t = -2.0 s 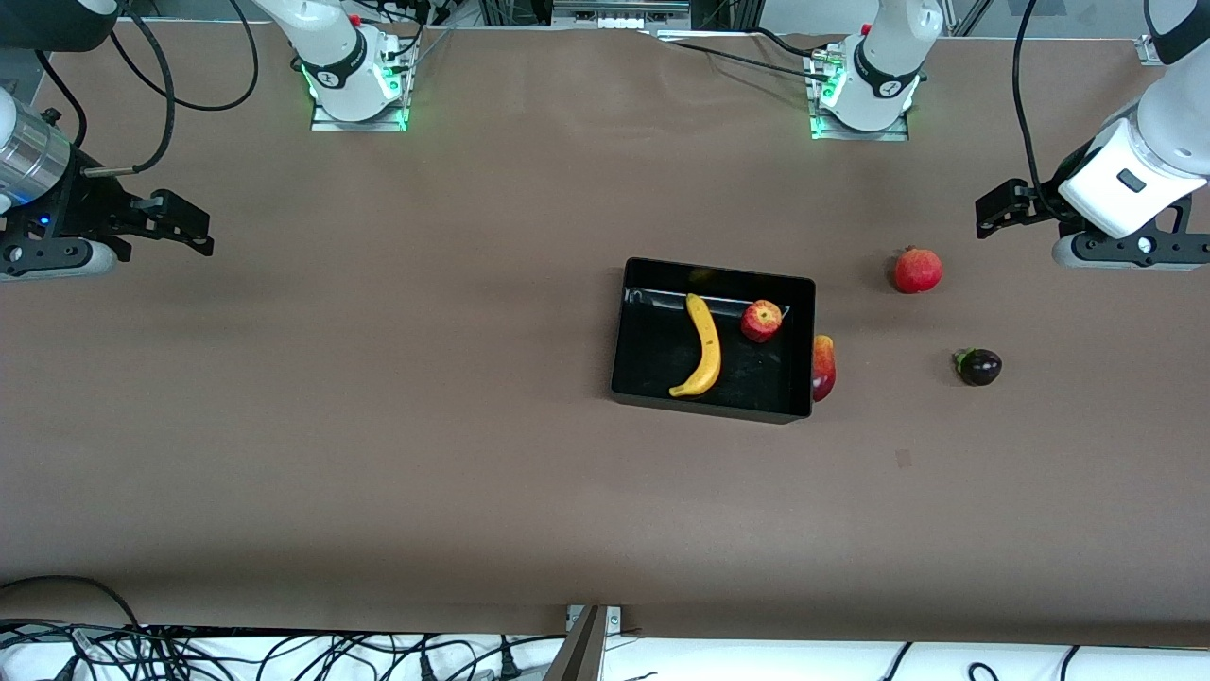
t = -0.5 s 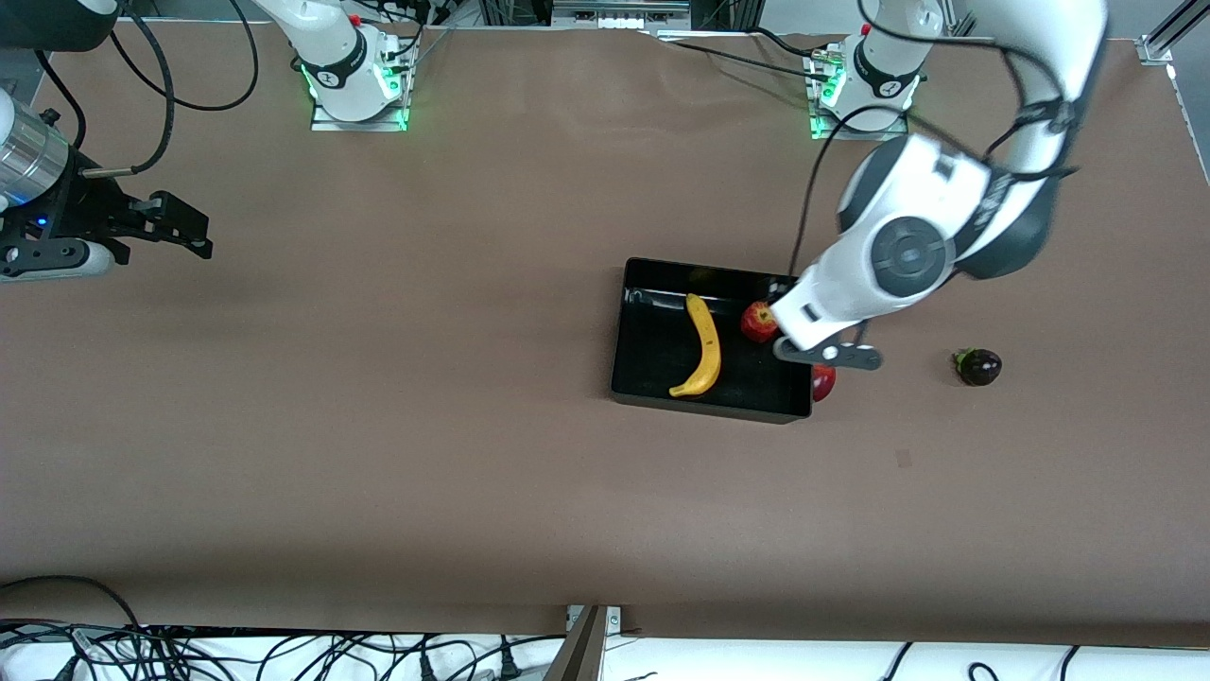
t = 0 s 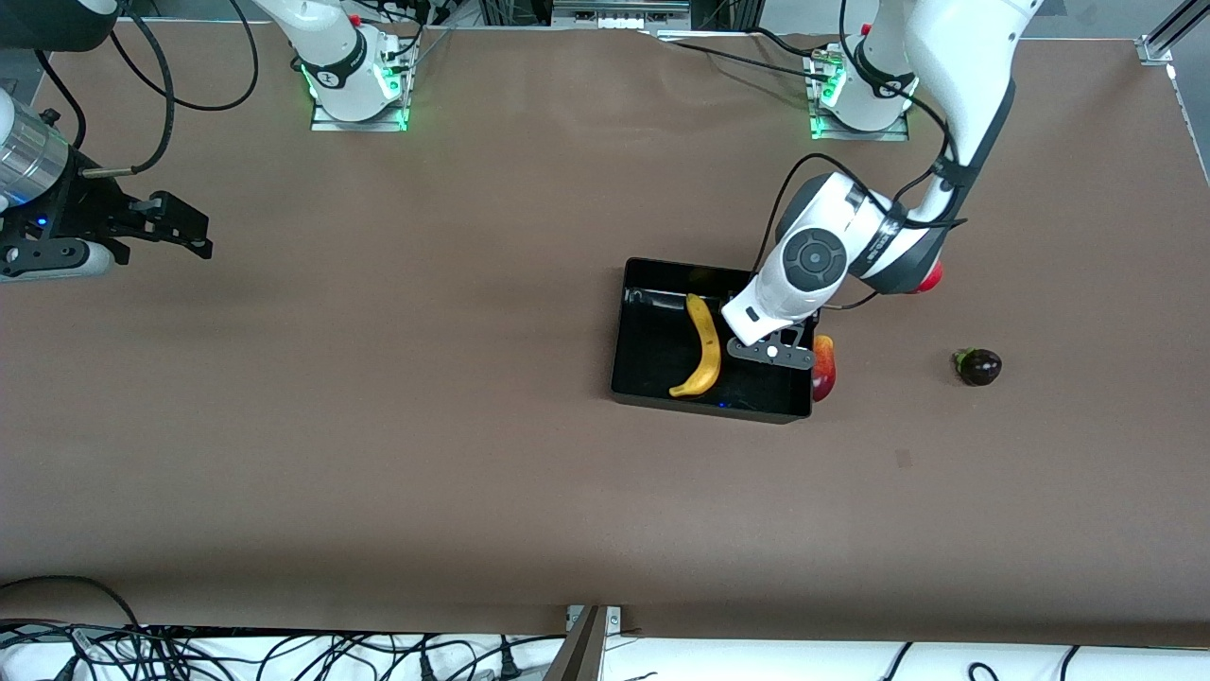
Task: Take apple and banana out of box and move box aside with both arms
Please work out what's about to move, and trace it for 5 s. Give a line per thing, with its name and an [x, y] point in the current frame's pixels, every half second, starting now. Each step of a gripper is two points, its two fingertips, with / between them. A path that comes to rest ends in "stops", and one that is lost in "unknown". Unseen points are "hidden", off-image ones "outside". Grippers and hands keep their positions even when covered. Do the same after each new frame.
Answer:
small red apple: hidden [762, 320] [774, 321] hidden hidden hidden hidden [856, 308] stops
robot's left gripper: [736, 316]/[787, 325] [731, 315]/[779, 325] [737, 315]/[773, 322] [829, 301]/[874, 307] [853, 313]/[890, 322] [839, 306]/[888, 317] [814, 308]/[870, 323] [706, 305]/[757, 318] [700, 313]/[748, 325] [688, 314]/[735, 324] [698, 318]/[721, 323]

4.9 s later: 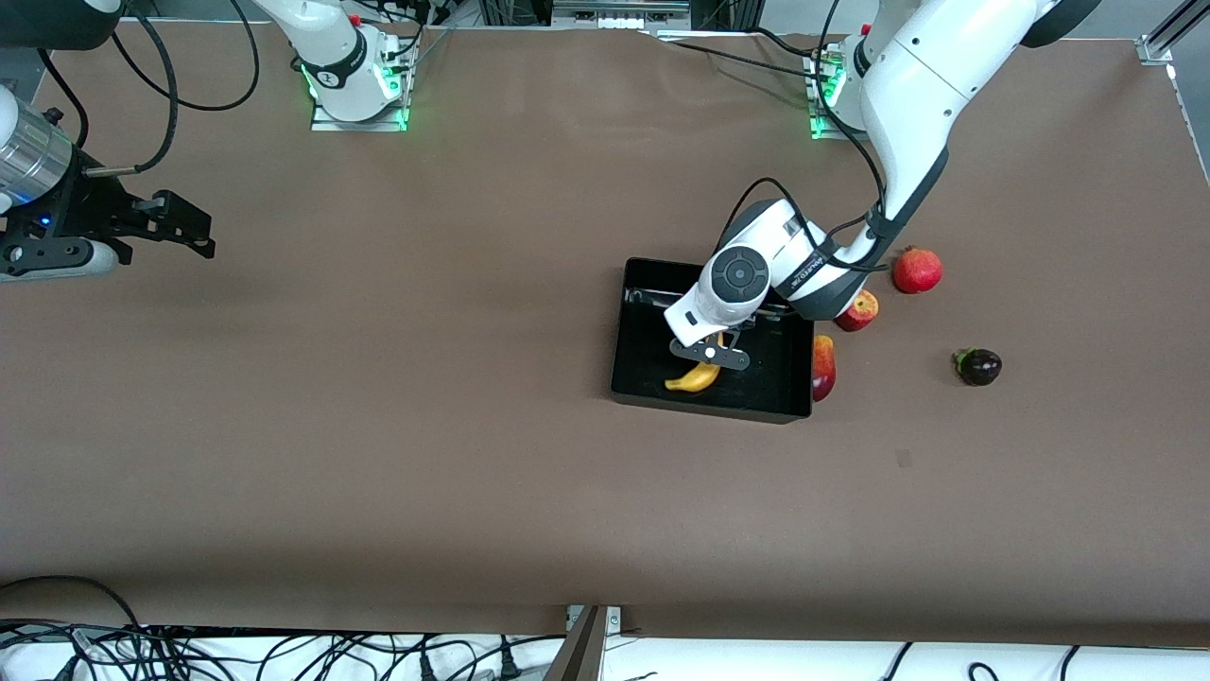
yellow banana: [703, 346] [701, 349] [788, 360] [922, 398] [909, 403] stops
robot's left gripper: [696, 318]/[724, 323] [704, 326]/[724, 329] [801, 320]/[825, 323] [926, 368]/[948, 370] [908, 377]/[928, 380] [902, 379]/[941, 385] [935, 364]/[996, 370] [998, 326]/[1071, 327] [1059, 280]/[1132, 269] [1048, 258]/[1121, 252] [1047, 257]/[1124, 255]
robot's right gripper: [136, 257]/[210, 251] [136, 257]/[210, 251] [136, 257]/[210, 251] [137, 257]/[211, 251] [147, 271]/[221, 264] [177, 275]/[250, 265] [270, 250]/[339, 240] [450, 275]/[510, 278] [565, 287]/[617, 297] [604, 301]/[650, 311] [615, 315]/[629, 317]

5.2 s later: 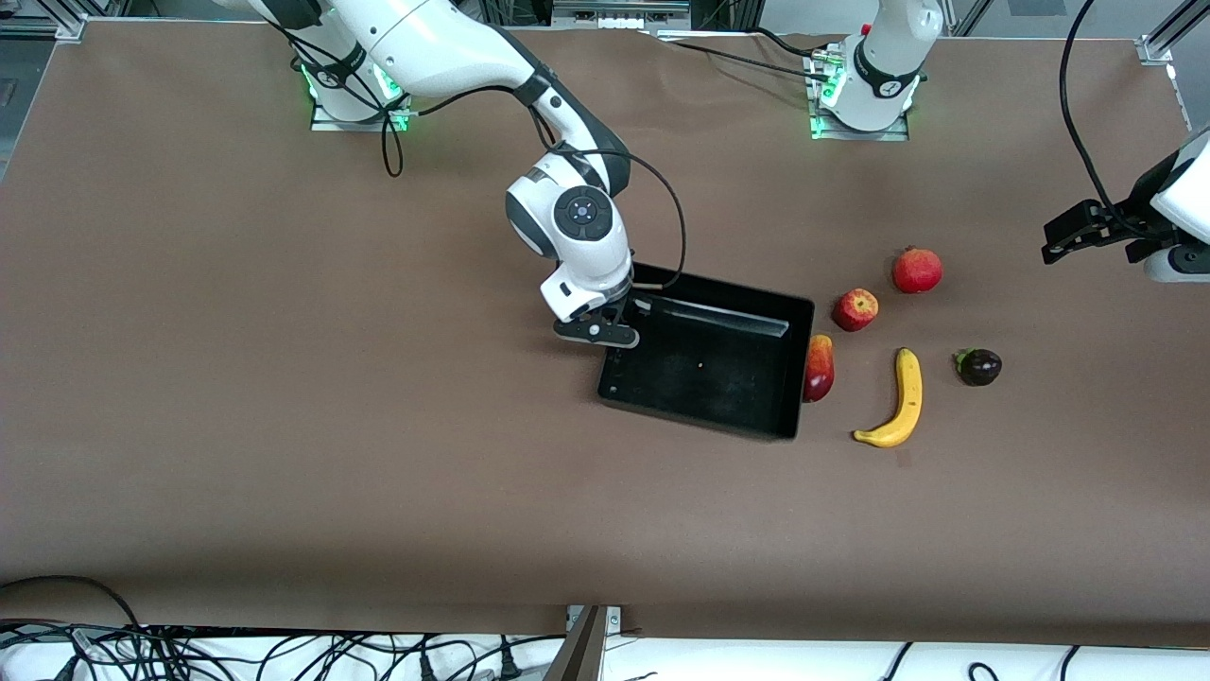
black rectangular box: [707, 350] [646, 363] [545, 375] [431, 382] [380, 357] [369, 346] stops
robot's right gripper: [617, 322]/[620, 322] [547, 343]/[549, 343] [435, 363]/[437, 362] [332, 370]/[334, 370] [288, 340]/[289, 340] [289, 335]/[291, 335] [256, 344]/[295, 343] [186, 310]/[250, 303] [141, 233]/[210, 225] [154, 233]/[223, 223] [144, 234]/[214, 224]

